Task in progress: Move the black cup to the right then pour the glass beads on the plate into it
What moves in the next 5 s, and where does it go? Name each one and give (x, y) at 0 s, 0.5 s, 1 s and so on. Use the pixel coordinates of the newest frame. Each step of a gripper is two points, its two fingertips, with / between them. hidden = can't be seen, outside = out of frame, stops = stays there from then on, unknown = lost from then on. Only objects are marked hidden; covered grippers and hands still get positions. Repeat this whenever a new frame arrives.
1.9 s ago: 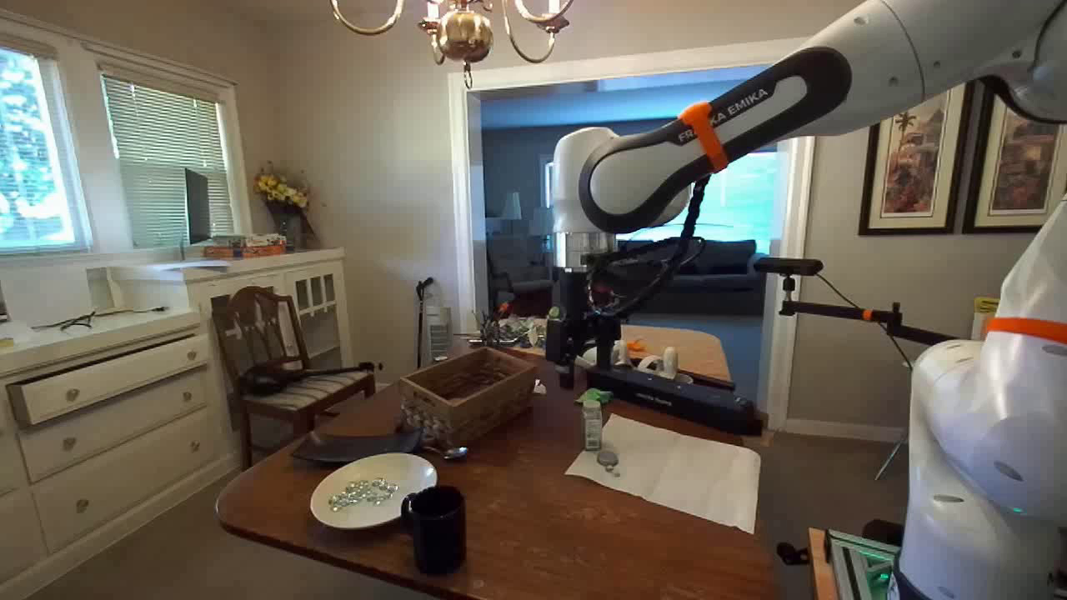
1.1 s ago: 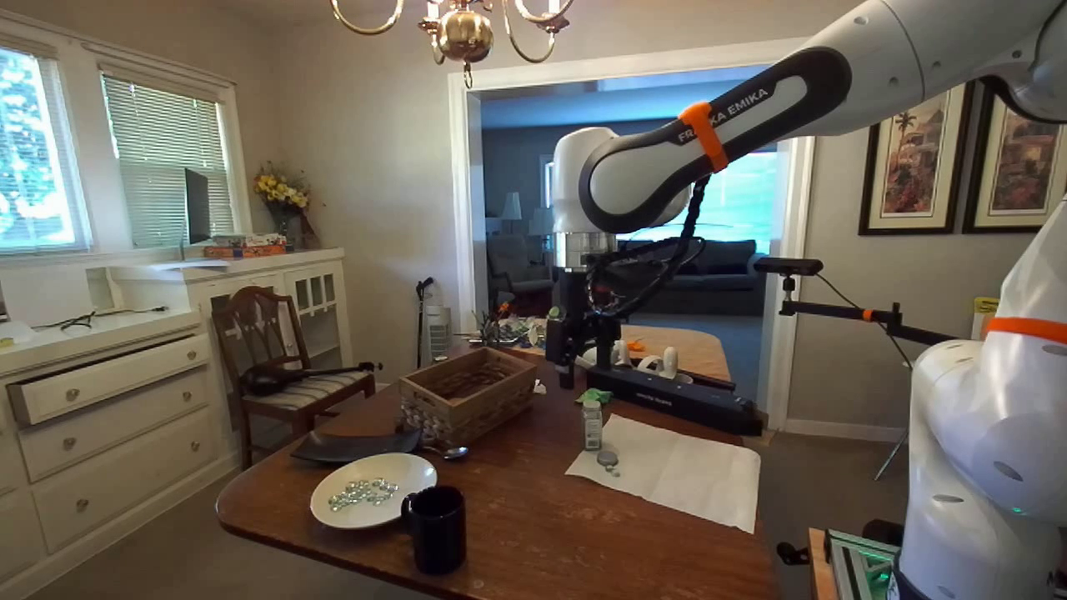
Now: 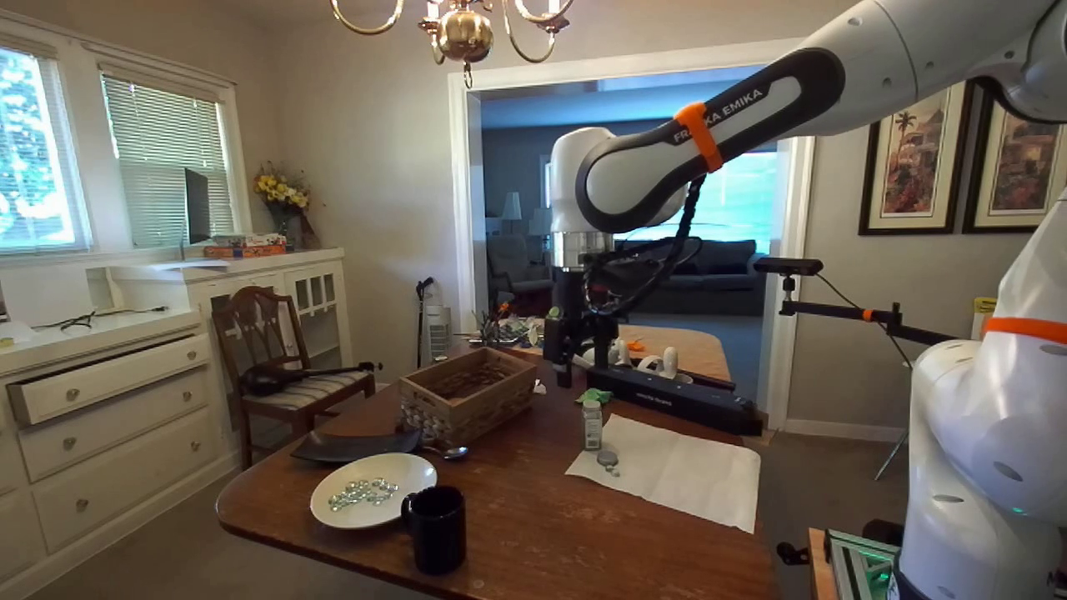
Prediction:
black cup: (437, 528) (437, 528) (437, 528) (437, 528) (437, 528) (437, 528) (437, 528) (437, 528) (441, 524) (451, 492) (484, 436)
gripper: (601, 369)/(568, 387) (572, 377)/(538, 395) (530, 400)/(494, 419) (510, 423)/(470, 440) (509, 422)/(468, 440) (502, 436)/(463, 455) (487, 467)/(450, 494) (478, 481)/(452, 504) (466, 496)/(461, 501) (469, 481)/(465, 484) (506, 416)/(502, 418)

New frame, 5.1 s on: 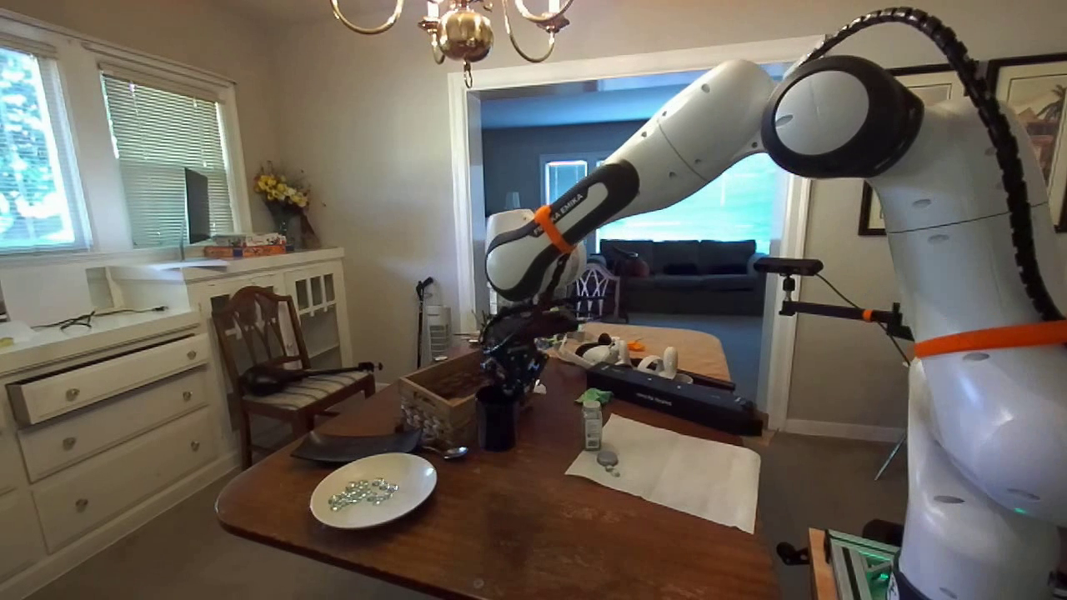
black cup: (495, 418) (509, 409) (521, 394) (528, 398) (533, 409) (537, 416) (539, 422) (536, 431) (533, 438) stops
gripper: (520, 405)/(516, 406) (536, 396)/(532, 397) (544, 381)/(539, 381) (553, 389)/(549, 389) (557, 405)/(553, 405) (559, 409)/(555, 409) (563, 417)/(559, 417) (561, 430)/(557, 430) (555, 431)/(550, 431) (559, 429)/(531, 430) (558, 416)/(520, 424)

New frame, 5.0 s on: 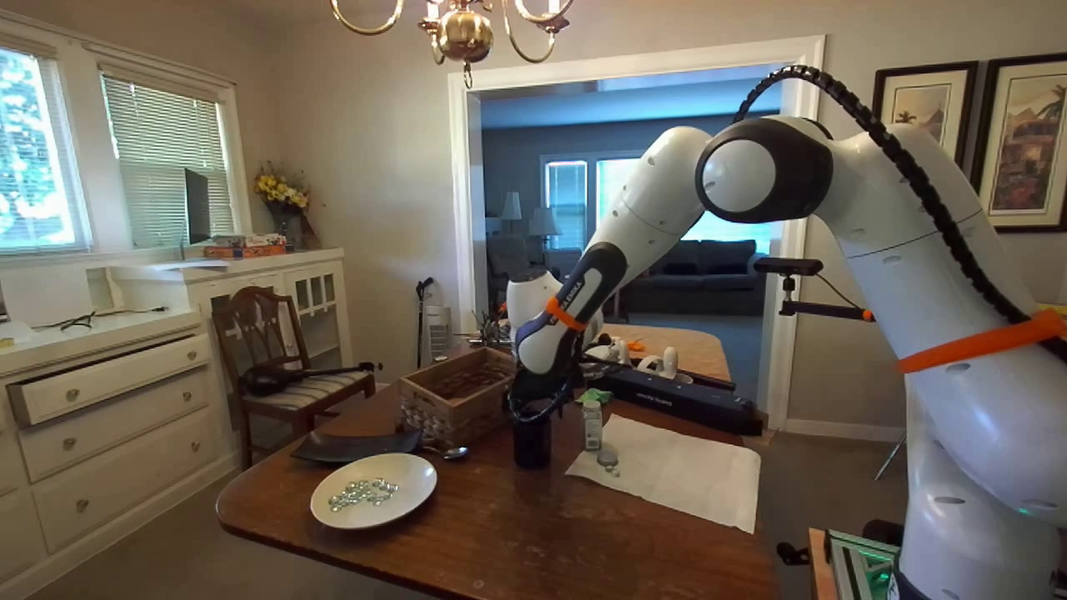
gripper: (558, 416)/(520, 424) (558, 411)/(521, 422) (527, 397)/(491, 411) (516, 420)/(482, 436) (506, 417)/(468, 424) (499, 445)/(459, 446) (495, 458)/(454, 459) stops

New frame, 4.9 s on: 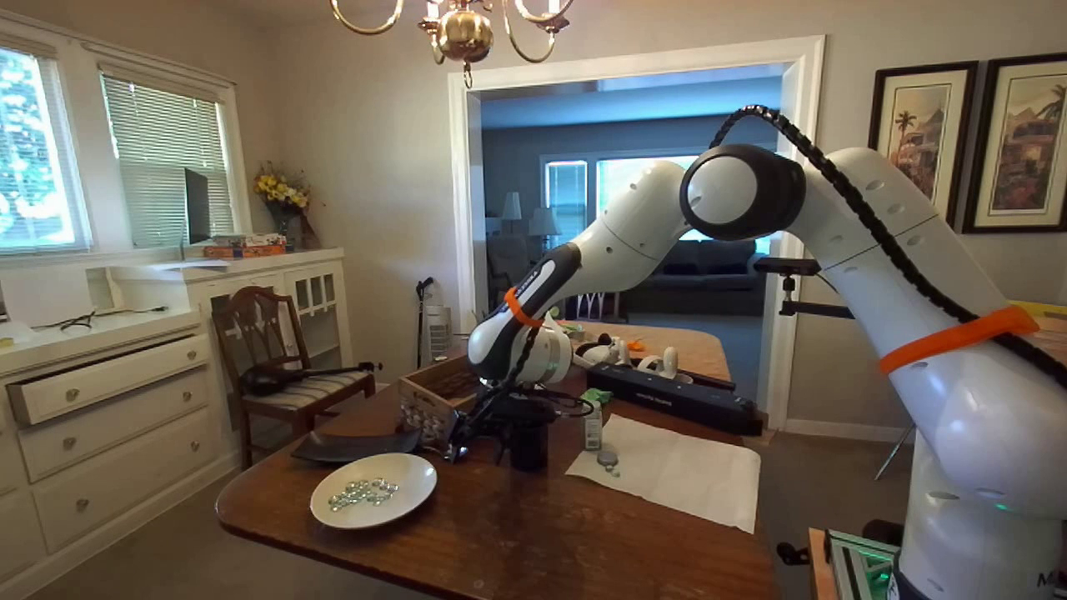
gripper: (494, 463)/(455, 463) (494, 459)/(455, 457) (492, 459)/(453, 458) (481, 467)/(441, 463) (477, 471)/(439, 462) (473, 480)/(436, 471) (455, 479)/(420, 470) (448, 475)/(412, 461) (447, 471)/(411, 456) (447, 479)/(411, 464) (443, 487)/(412, 475)

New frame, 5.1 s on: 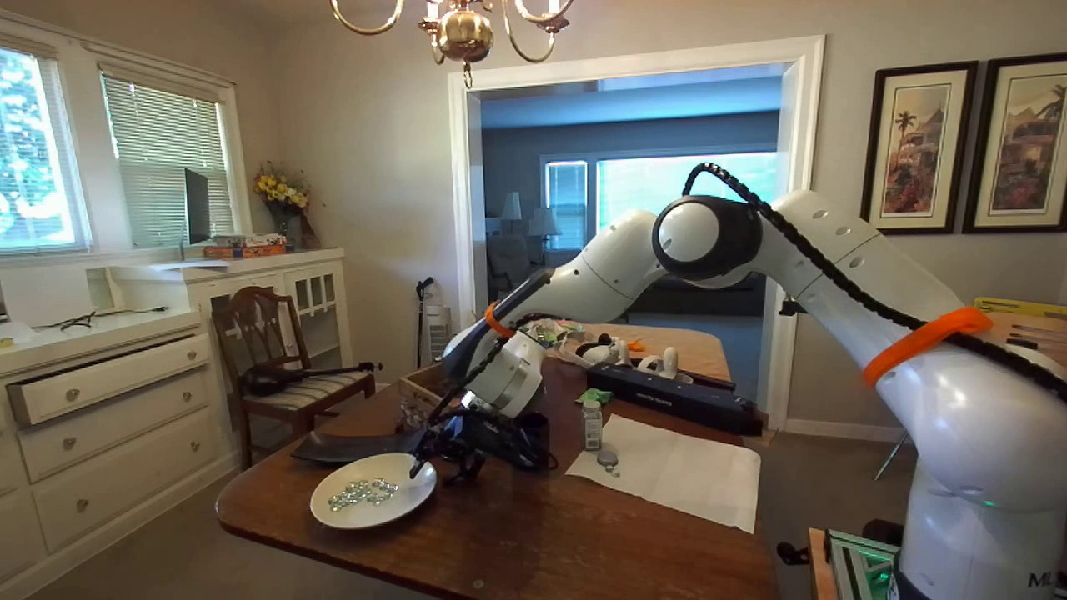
white plate: (373, 490) (370, 491) (363, 492) (353, 491) (347, 486) (354, 464) (360, 441) (368, 431) (377, 422) (413, 367) (457, 340)
glass beads: (362, 493) (358, 495) (353, 495) (343, 495) (335, 492) (339, 469) (344, 446) (354, 436) (363, 427) (401, 370) (445, 343)
gripper: (441, 488)/(413, 477) (424, 491)/(408, 485) (413, 488)/(405, 485) (404, 480)/(399, 478) (400, 469)/(397, 468) (406, 454)/(404, 453) (412, 427)/(409, 426) (424, 410)/(422, 408) (429, 416)/(426, 414) (460, 368)/(458, 366) (499, 345)/(497, 343)

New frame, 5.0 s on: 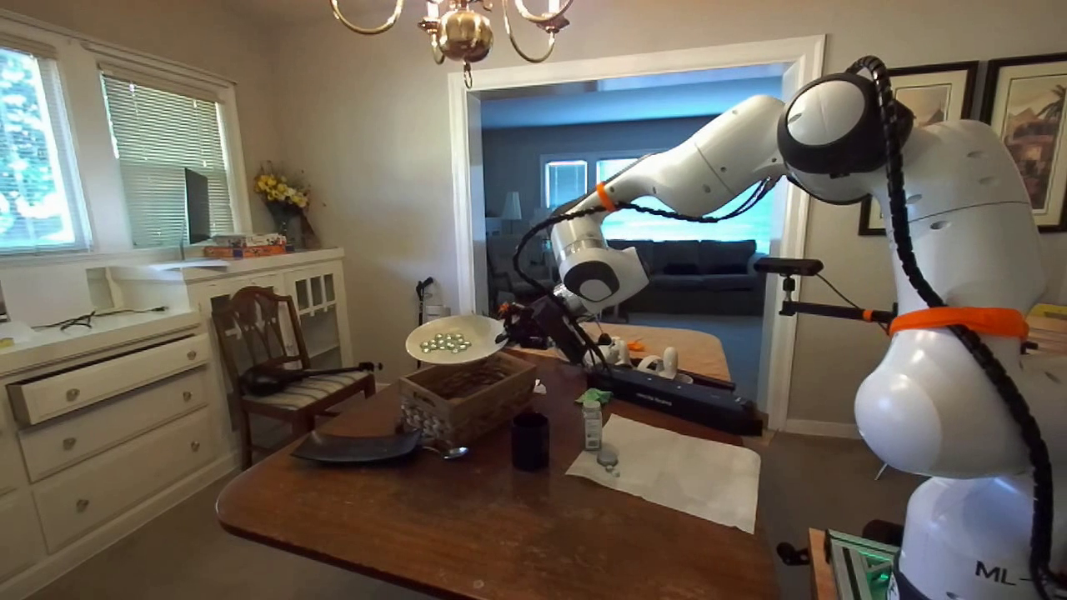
white plate: (457, 340) (463, 353) (485, 364) (511, 363) (524, 366) (548, 366) (565, 362) (571, 362) stops
glass beads: (445, 343) (452, 358) (475, 369) (500, 368) (511, 372) (535, 375) (550, 375) (556, 378) (559, 382) stops
gripper: (499, 345)/(497, 343) (502, 358)/(500, 356) (529, 371)/(527, 369) (550, 362)/(548, 360) (562, 368)/(560, 366) (588, 367)/(586, 365) (608, 361)/(606, 359) (610, 360)/(608, 359) (613, 362)/(611, 360) stops

